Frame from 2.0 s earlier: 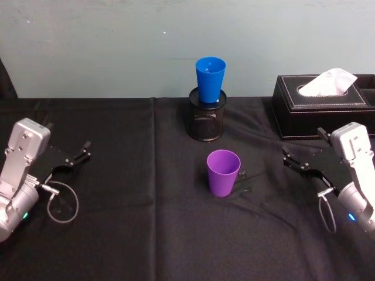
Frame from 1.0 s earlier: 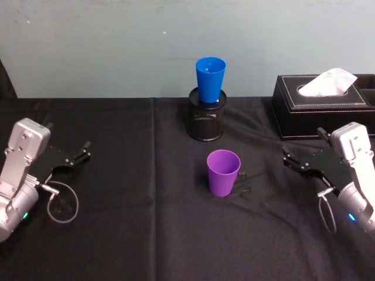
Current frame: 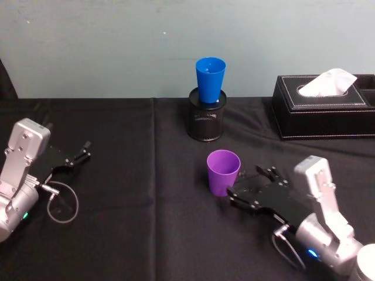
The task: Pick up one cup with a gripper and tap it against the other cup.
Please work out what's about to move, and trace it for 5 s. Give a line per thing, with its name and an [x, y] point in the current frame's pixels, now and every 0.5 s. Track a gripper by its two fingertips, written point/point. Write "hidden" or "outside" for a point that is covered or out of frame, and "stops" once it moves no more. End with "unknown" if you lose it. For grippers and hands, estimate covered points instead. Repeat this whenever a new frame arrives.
purple plastic cup: [223, 172] [224, 170] [222, 170] [221, 170] [222, 161] [224, 145] [225, 140] stops
robot's right gripper: [228, 188]/[257, 167] [211, 173]/[239, 155] [204, 169]/[232, 152] [202, 169]/[229, 154] [204, 162]/[225, 150] [207, 138]/[230, 124] stops

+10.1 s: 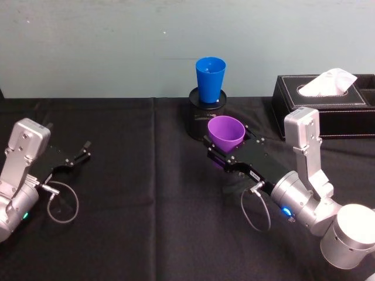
purple plastic cup: [225, 140] [224, 130] [214, 111] [216, 105] [217, 100] stops
robot's right gripper: [207, 139]/[229, 125] [206, 126]/[229, 114] [197, 106]/[220, 96] [199, 99]/[222, 91] [200, 94]/[223, 87] stops

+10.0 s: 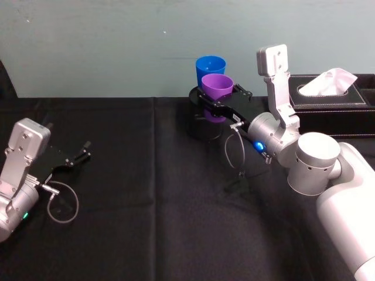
purple plastic cup: [217, 97] [217, 97] [217, 97] [217, 97] [217, 97] [217, 97] [217, 97] [217, 98] [219, 111] [223, 139] [227, 167]
robot's right gripper: [200, 91]/[223, 84] [200, 91]/[223, 84] [200, 91]/[223, 84] [200, 91]/[223, 84] [200, 91]/[223, 84] [200, 91]/[223, 84] [200, 91]/[223, 84] [200, 91]/[223, 84] [202, 103]/[224, 94] [208, 141]/[233, 131] [210, 164]/[235, 154]

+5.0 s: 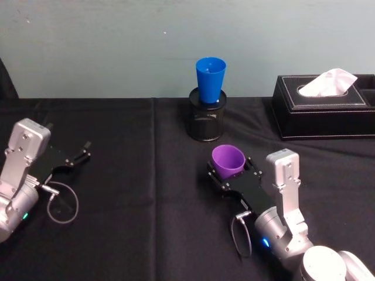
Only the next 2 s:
robot's right gripper: [210, 164]/[235, 154] [206, 163]/[238, 151] [231, 134]/[268, 123] [259, 136]/[295, 121] [260, 135]/[296, 120]

